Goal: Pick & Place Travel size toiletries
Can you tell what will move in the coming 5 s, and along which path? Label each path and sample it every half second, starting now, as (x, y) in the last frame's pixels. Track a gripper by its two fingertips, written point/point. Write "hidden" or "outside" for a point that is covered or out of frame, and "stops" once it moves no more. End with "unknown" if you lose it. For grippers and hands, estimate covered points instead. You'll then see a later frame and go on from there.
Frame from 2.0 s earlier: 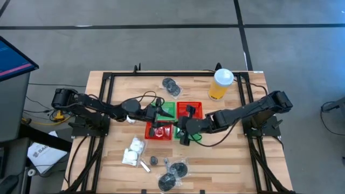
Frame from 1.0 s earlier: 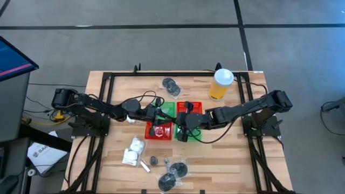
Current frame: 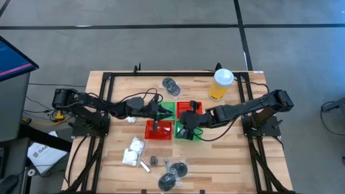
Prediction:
robot's left gripper: (173, 112)/(173, 114) (168, 104)/(169, 105) (167, 104)/(167, 105) (166, 102)/(168, 106) (164, 95)/(166, 99) (165, 85)/(167, 88) (167, 83)/(170, 86) (167, 87)/(169, 89) (167, 85)/(169, 87) (167, 88)/(169, 90) (168, 90)/(169, 90)
robot's right gripper: (179, 121)/(180, 118) (183, 128)/(183, 125) (185, 135)/(185, 132) (185, 135)/(186, 132) (186, 135)/(186, 132) (185, 131)/(186, 128) (187, 125)/(188, 122) stops

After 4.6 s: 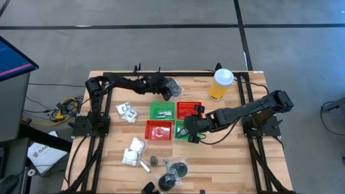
wrapped black disc: (175, 90) (175, 90) (175, 91) (175, 91) (176, 91) (178, 91) (177, 90) (175, 93) (174, 101) (175, 113) (173, 123)
robot's left gripper: (168, 88)/(170, 91) (168, 90)/(169, 90) (170, 88)/(170, 88) (168, 87)/(172, 91) (169, 90)/(172, 94) (171, 93)/(171, 93) (170, 89)/(170, 89) (169, 91)/(169, 91) (167, 101)/(167, 101) (168, 114)/(168, 114) (165, 123)/(165, 123)

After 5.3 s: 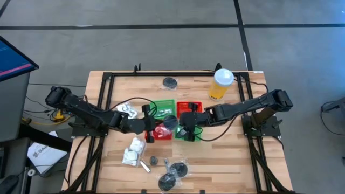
wrapped black disc: (170, 122) (171, 123) (171, 123) (172, 120) (177, 114) (185, 108) (188, 109) (190, 110) stops
robot's left gripper: (163, 121)/(163, 121) (163, 122)/(163, 122) (165, 121)/(165, 121) (164, 119)/(164, 119) (162, 113)/(162, 113) (162, 113)/(162, 113) (162, 113)/(162, 113) (162, 113)/(162, 113) (162, 113)/(162, 113) (162, 113)/(162, 113) (162, 104)/(162, 104)
robot's right gripper: (179, 123)/(180, 120) (178, 122)/(178, 115) (174, 123)/(174, 115) (173, 119)/(173, 118) (177, 116)/(178, 115) (189, 108)/(189, 107) (193, 106)/(193, 106) (193, 109)/(193, 108) (190, 110)/(190, 107) (189, 112)/(190, 104) (181, 105)/(183, 99)

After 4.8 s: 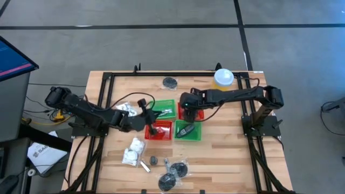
robot's left gripper: (162, 110)/(162, 110) (161, 93)/(161, 93) (162, 87)/(162, 87) (164, 86)/(165, 86) (166, 87)/(167, 88) (163, 87)/(165, 88) (164, 87)/(166, 88) (162, 84)/(163, 85) stops
robot's right gripper: (185, 110)/(186, 103) (180, 95)/(183, 91) (179, 90)/(181, 87) (179, 86)/(181, 83) (179, 89)/(181, 86) (177, 91)/(179, 88) (177, 89)/(178, 87) (176, 89)/(178, 86) (176, 89)/(178, 87) (178, 91)/(180, 88) (179, 92)/(180, 89)

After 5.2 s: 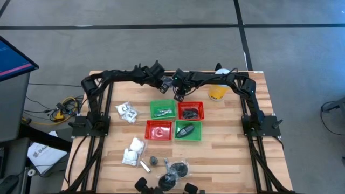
wrapped black disc: (167, 82) (160, 82) (163, 80) (165, 81) (166, 83) (168, 85) (170, 86) (170, 87) (169, 86) (176, 88) (182, 103)
robot's left gripper: (161, 84)/(161, 84) (156, 83)/(156, 83) (163, 84)/(163, 84) (165, 85)/(165, 85) (166, 87)/(166, 87) (169, 88)/(169, 88) (169, 90)/(169, 90) (169, 91)/(169, 91) (169, 91)/(169, 91) (166, 94)/(166, 95) (159, 100)/(160, 100)
robot's right gripper: (178, 93)/(180, 90) (174, 92)/(176, 89) (168, 95)/(169, 92) (169, 93)/(170, 89) (169, 92)/(170, 88) (171, 98)/(172, 94) (173, 96)/(174, 92) (174, 89)/(174, 88) (174, 89)/(174, 89) (181, 91)/(181, 91) (189, 105)/(189, 105)

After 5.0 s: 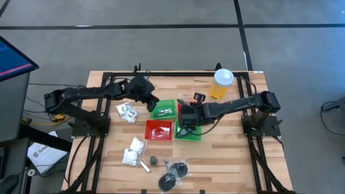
wrapped black disc: (182, 103) (189, 109) stops
robot's left gripper: (159, 100)/(160, 100) (150, 108)/(150, 109) (149, 109)/(149, 110) (149, 109)/(149, 110) (147, 109)/(148, 110) (140, 107)/(142, 110) (139, 110)/(141, 113) (139, 106)/(142, 111) (139, 109)/(141, 113) (141, 109)/(141, 109) (142, 109)/(142, 109)
robot's right gripper: (189, 105)/(189, 105) (196, 110)/(196, 110) (198, 111)/(198, 111) (195, 111)/(196, 109) (193, 110)/(195, 107) (193, 115)/(194, 111) stops

